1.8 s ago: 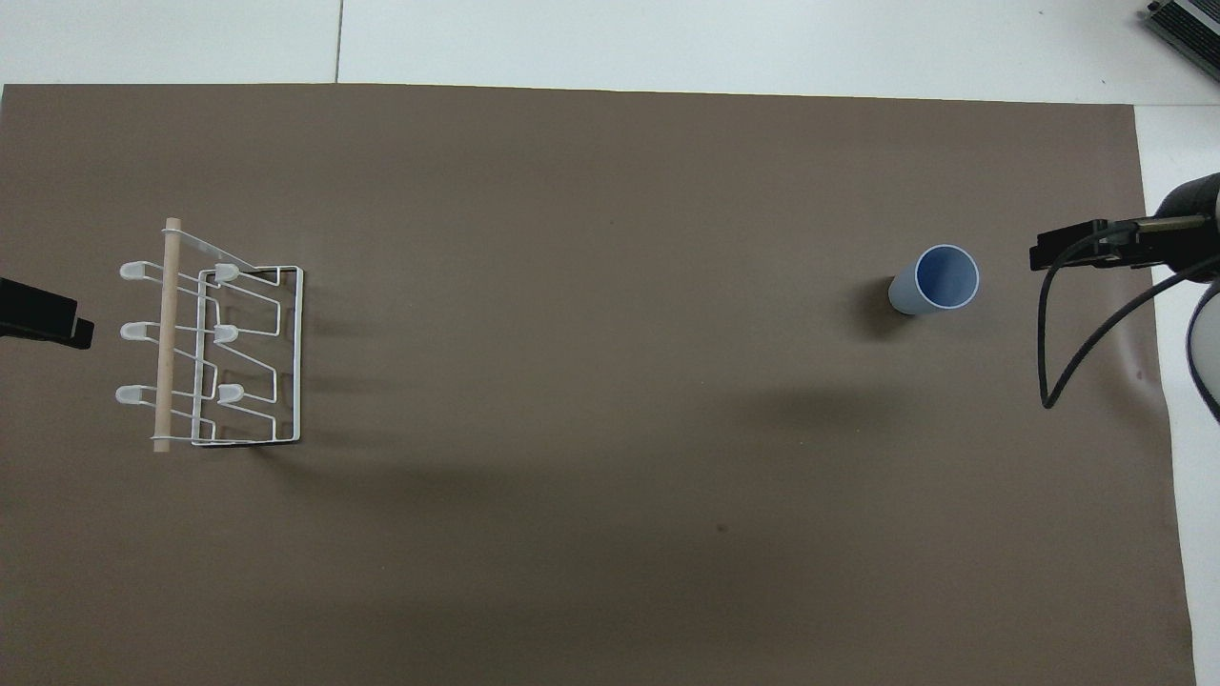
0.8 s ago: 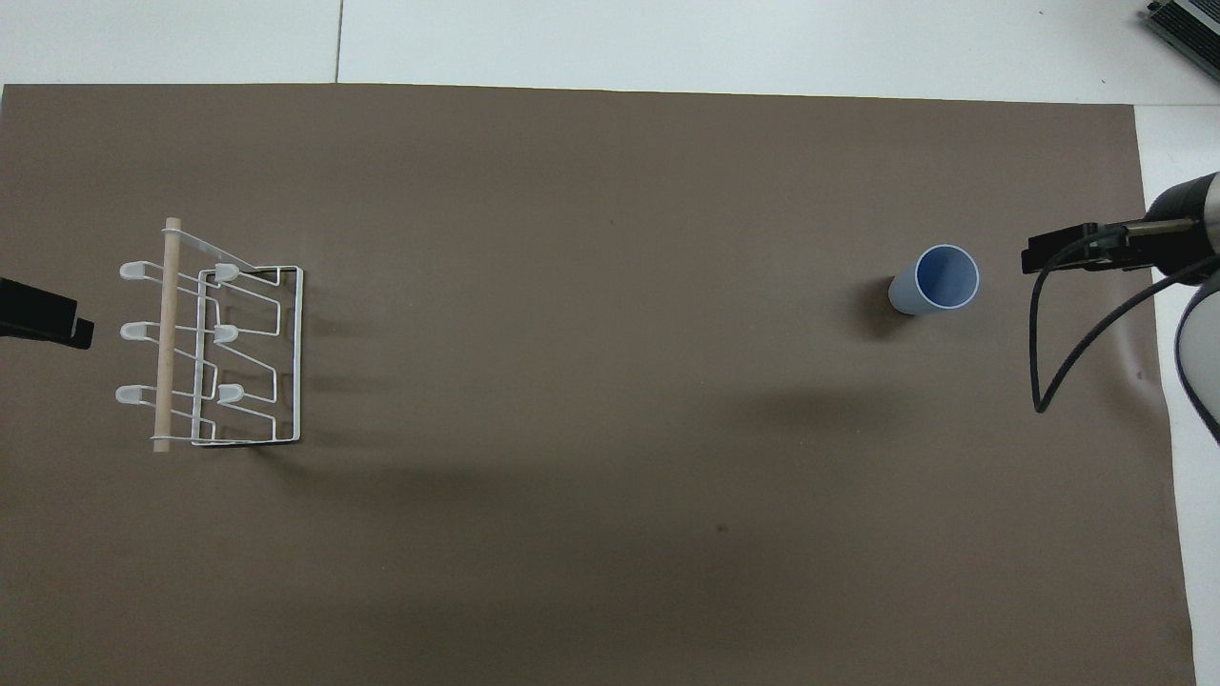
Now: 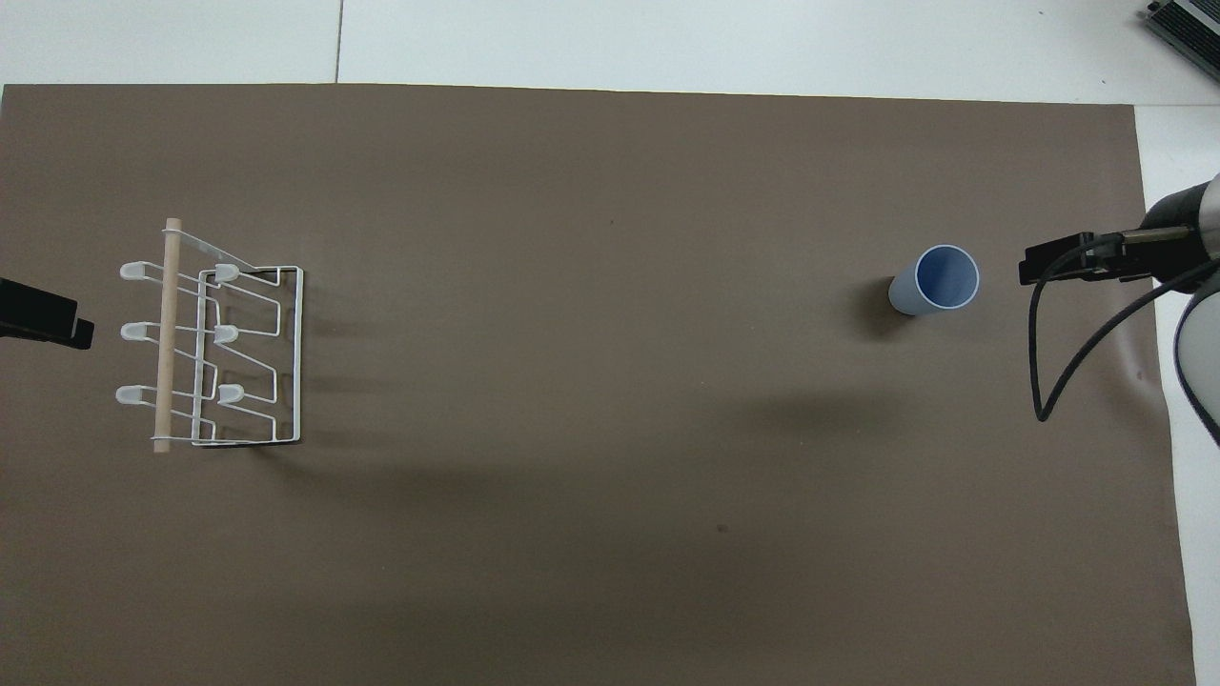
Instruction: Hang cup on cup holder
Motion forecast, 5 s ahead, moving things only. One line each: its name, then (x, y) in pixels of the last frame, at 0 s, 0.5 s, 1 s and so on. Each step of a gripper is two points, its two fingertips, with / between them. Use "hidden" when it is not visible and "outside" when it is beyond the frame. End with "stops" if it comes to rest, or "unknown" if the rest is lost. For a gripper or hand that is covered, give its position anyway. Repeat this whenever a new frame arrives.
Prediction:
robot's right gripper: (1122, 268)/(1028, 272) (1105, 253)/(1013, 256) (1057, 264)/(974, 267) (1029, 245)/(954, 254) (1020, 256)/(947, 265) (1018, 275)/(948, 281) (1015, 281)/(945, 288) (1010, 286)/(941, 292) (1004, 285)/(943, 290) (970, 287)/(962, 288) (967, 286)/(963, 286)

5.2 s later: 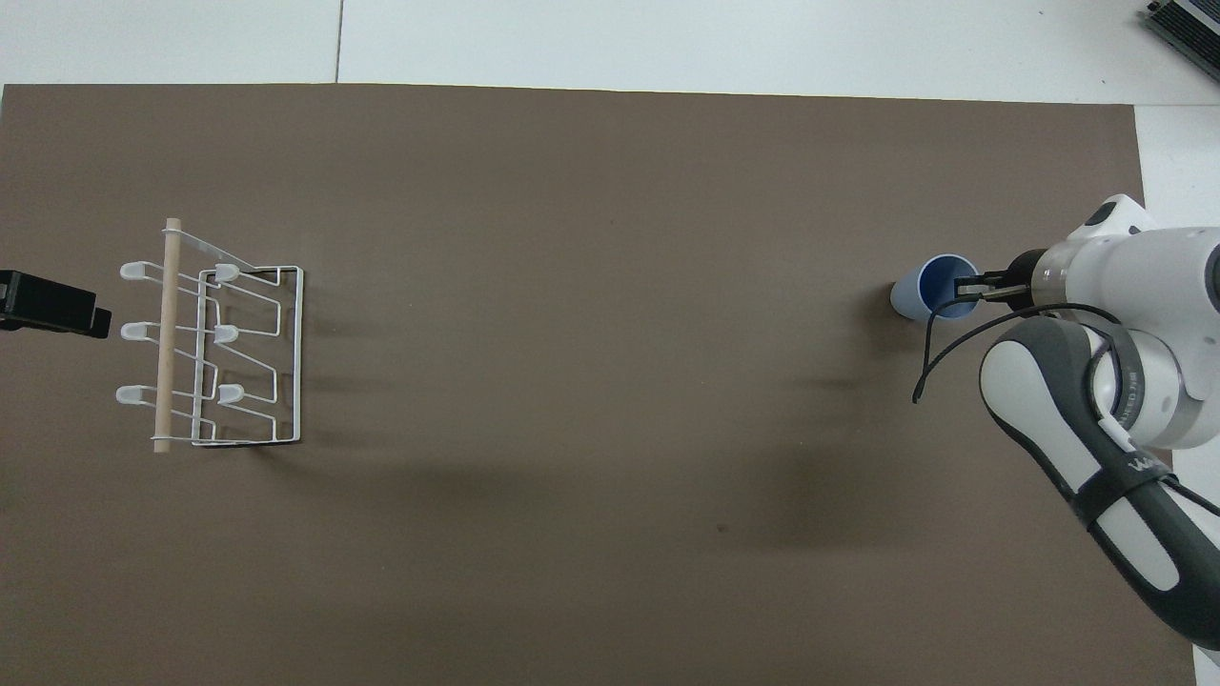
blue cup: (936, 288) (956, 276) (1027, 289) (1044, 296) (906, 297) (763, 307) (603, 318) (483, 337) (458, 345) stops
robot's left gripper: (95, 323)/outside (94, 323)/outside (93, 322)/outside (93, 322)/outside (101, 323)/outside (188, 338)/(82, 317) (269, 368)/(187, 301) (317, 393)/(269, 298) (349, 371)/(327, 260) (408, 390)/(397, 277) (435, 402)/(418, 290)
robot's right gripper: (968, 283)/(964, 284) (1013, 263)/(1009, 264) (1080, 284)/(1075, 285) (1075, 292)/(1069, 292) (965, 269)/(960, 270) (779, 320)/(774, 320) (653, 344)/(648, 341) (541, 365)/(535, 362) (511, 371)/(506, 368) stops

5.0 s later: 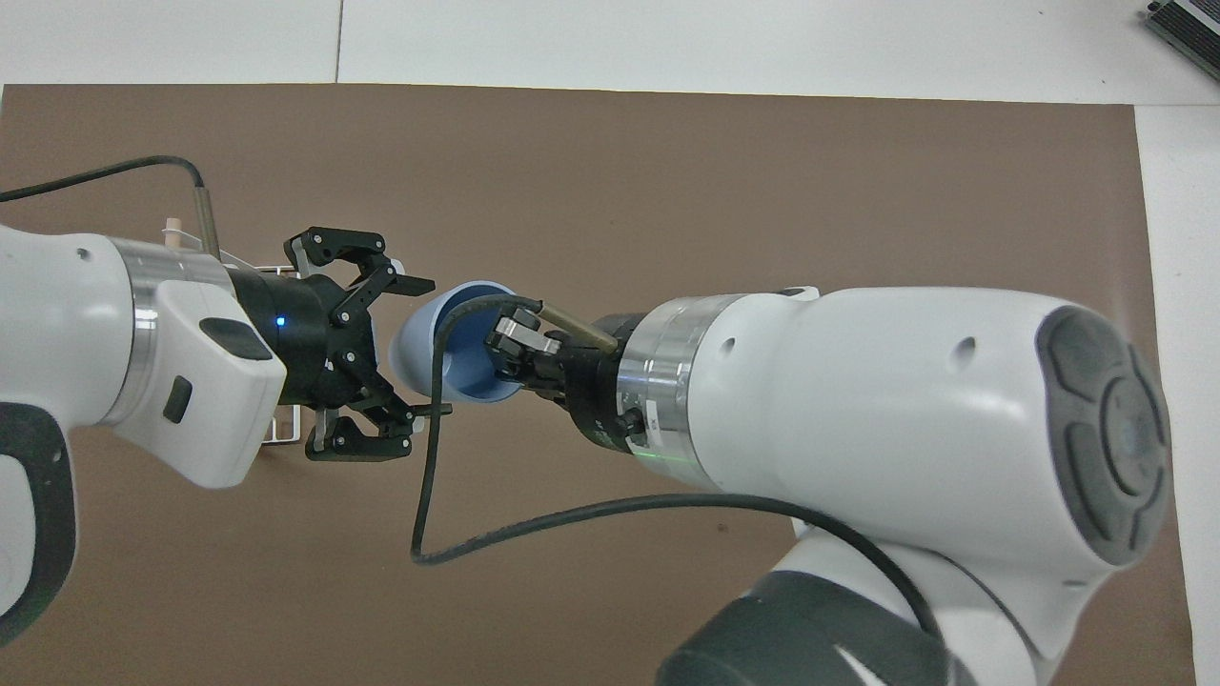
blue cup: (461, 343) (467, 332) (465, 328) (463, 321) (458, 315) (363, 302) (231, 280) (125, 274) (84, 238) (90, 209) (104, 210)
robot's left gripper: (435, 401)/(419, 290) (444, 384)/(430, 296) (444, 379)/(430, 292) (443, 373)/(428, 285) (429, 367)/(412, 281) (340, 348)/(321, 266) (199, 325)/(175, 245) (66, 325)/(41, 243) (31, 266)/(22, 185) (63, 236)/(73, 160) (96, 256)/(108, 186)
robot's right gripper: (512, 369)/(507, 366) (518, 359)/(513, 355) (518, 355)/(513, 351) (531, 361)/(506, 345) (538, 365)/(500, 340) (571, 359)/(511, 316) (609, 338)/(549, 301) (706, 323)/(642, 303) (791, 319)/(720, 319) (884, 317)/(812, 332) (996, 288)/(921, 299)

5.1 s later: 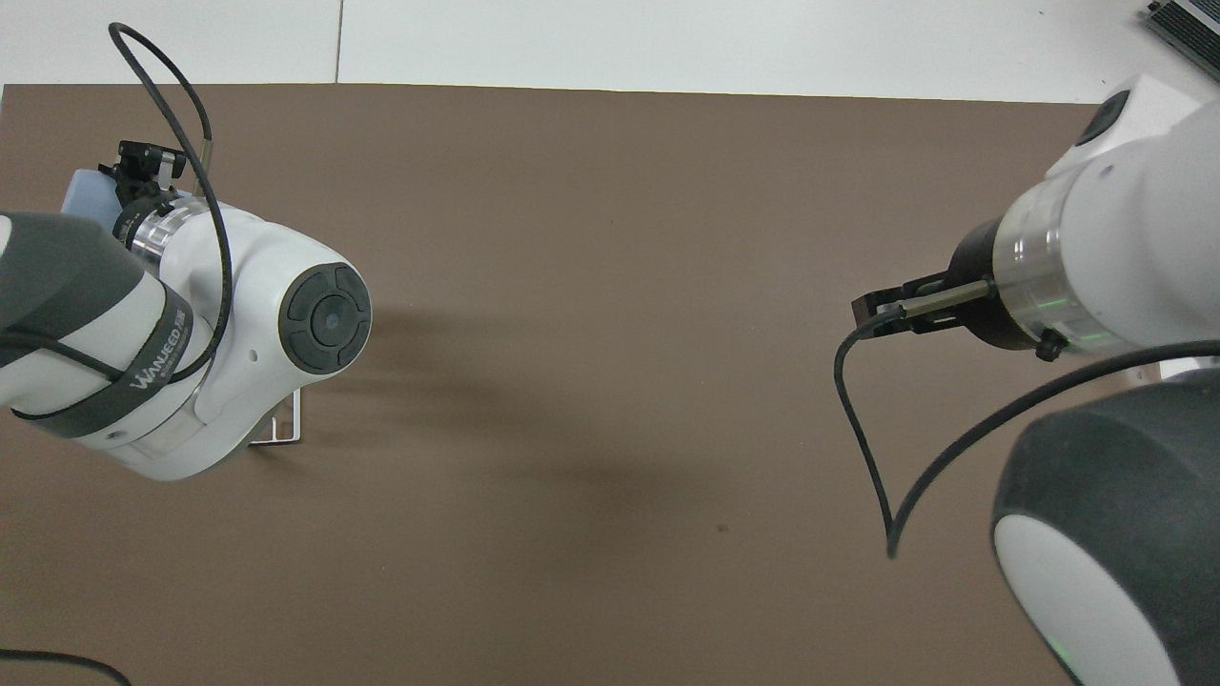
blue cup: (107, 211) (139, 230) hidden hidden (255, 288) stops
robot's left gripper: (101, 259)/(112, 189) (119, 264)/(132, 198) (128, 279)/(144, 194) (135, 312)/(112, 220) (139, 335)/(72, 262) (139, 374)/(40, 322) (120, 397)/(11, 341) (143, 423)/(43, 372) (98, 368)/outside (89, 329)/outside (95, 337)/outside
robot's right gripper: (1019, 283)/(943, 293) (1050, 285)/(967, 294) (1064, 296)/(973, 301) (1093, 302)/(995, 302) (1099, 306)/(1002, 310) (1106, 308)/(1009, 311) (1107, 308)/(1010, 311) (1148, 313)/(1044, 318) (1158, 313)/(1053, 318) stops

